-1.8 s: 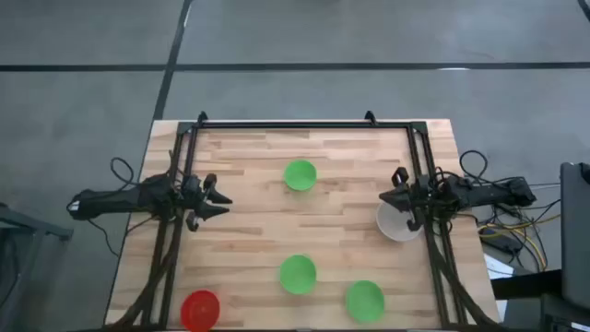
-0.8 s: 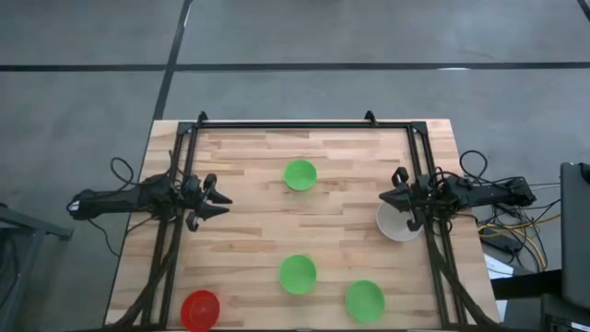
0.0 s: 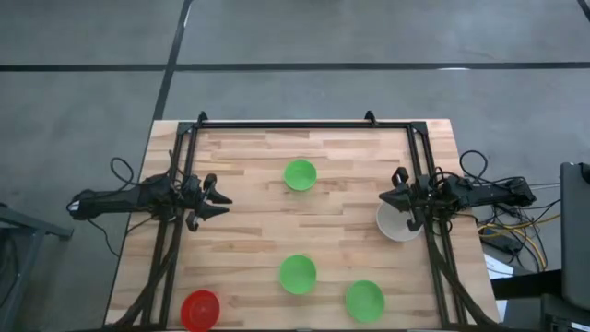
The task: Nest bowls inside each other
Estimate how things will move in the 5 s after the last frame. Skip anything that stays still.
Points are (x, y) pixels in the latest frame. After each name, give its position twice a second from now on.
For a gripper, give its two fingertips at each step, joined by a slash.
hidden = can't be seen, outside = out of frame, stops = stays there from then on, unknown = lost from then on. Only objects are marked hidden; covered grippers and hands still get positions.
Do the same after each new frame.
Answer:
robot's right gripper: (379, 196)/(379, 196) (379, 196)/(379, 196) (379, 196)/(379, 196) (379, 195)/(379, 195) (379, 195)/(379, 195) (383, 194)/(383, 194) (379, 182)/(379, 182) (363, 176)/(363, 176) (342, 177)/(342, 177) (320, 183)/(320, 183) (305, 183)/(305, 183)

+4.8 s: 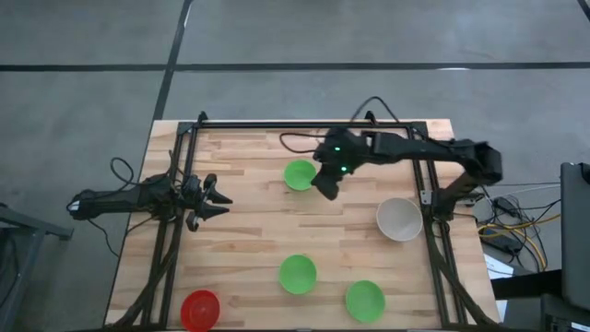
robot's right gripper: (311, 183)/(311, 183) (303, 181)/(303, 180) (304, 180)/(306, 177) (304, 187)/(306, 183) (305, 190)/(307, 185) (306, 192)/(308, 186) stops

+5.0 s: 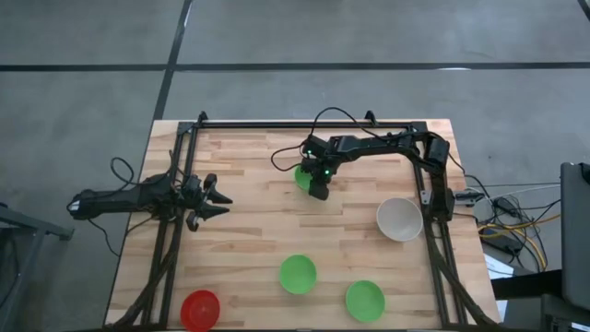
small green bowl: (311, 177) (309, 177) (308, 176) (306, 176) (302, 176) (301, 180) (302, 185) (303, 186) (303, 187) stops
robot's right gripper: (308, 194)/(309, 192) (307, 195)/(308, 193) (305, 194)/(305, 193) (304, 193)/(304, 192) (298, 187)/(298, 187) (297, 180)/(297, 179) (300, 183)/(300, 182) (300, 189)/(301, 184) (306, 198)/(308, 193) (310, 206)/(310, 201) (312, 208)/(312, 203)

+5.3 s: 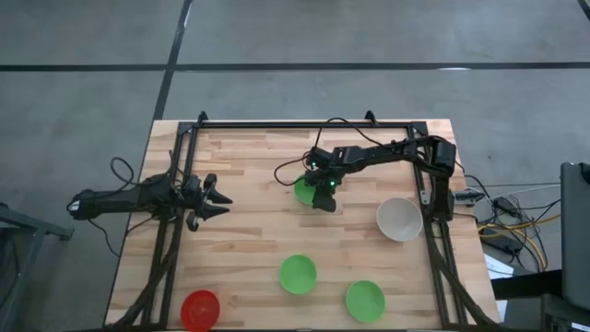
small green bowl: (310, 190) (309, 189) (307, 188) (307, 188) (306, 187) (304, 187) (303, 186) (300, 183) (298, 176) (296, 169) (297, 163)
robot's right gripper: (312, 208)/(312, 204) (310, 206)/(310, 205) (309, 205)/(309, 204) (306, 203)/(306, 202) (305, 200)/(305, 199) (304, 198)/(304, 198) (301, 195)/(301, 195) (299, 193)/(299, 193) (296, 185)/(296, 185) (296, 177)/(296, 177) (299, 172)/(299, 172)

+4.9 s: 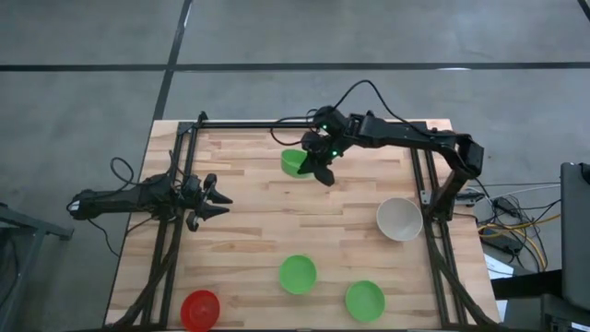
small green bowl: (297, 164) (298, 160) (300, 155) (305, 153) (311, 151) (320, 150) (331, 152) (345, 153) (359, 154) (370, 157) (379, 163)
robot's right gripper: (298, 173)/(298, 173) (301, 169)/(301, 169) (305, 165)/(305, 165) (309, 163)/(309, 163) (318, 162)/(318, 162) (326, 163)/(326, 163) (338, 165)/(338, 165) (352, 168)/(352, 167) (364, 168)/(364, 168) (373, 171)/(373, 171) (382, 175)/(382, 175)

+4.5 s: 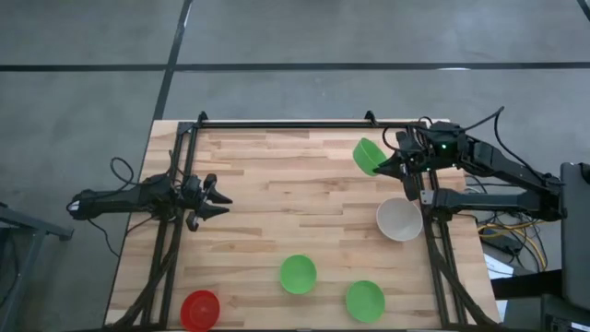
small green bowl: (370, 157) (379, 163) (388, 169) (397, 175) (401, 179) (404, 184) (405, 189) (404, 194) (402, 200) stops
robot's right gripper: (373, 171)/(373, 171) (382, 175)/(382, 175) (393, 181)/(393, 181) (398, 185)/(398, 185) (402, 189)/(402, 188) (402, 194)/(402, 194) (403, 197)/(403, 197) (402, 201)/(402, 201) (400, 206)/(400, 206) stops

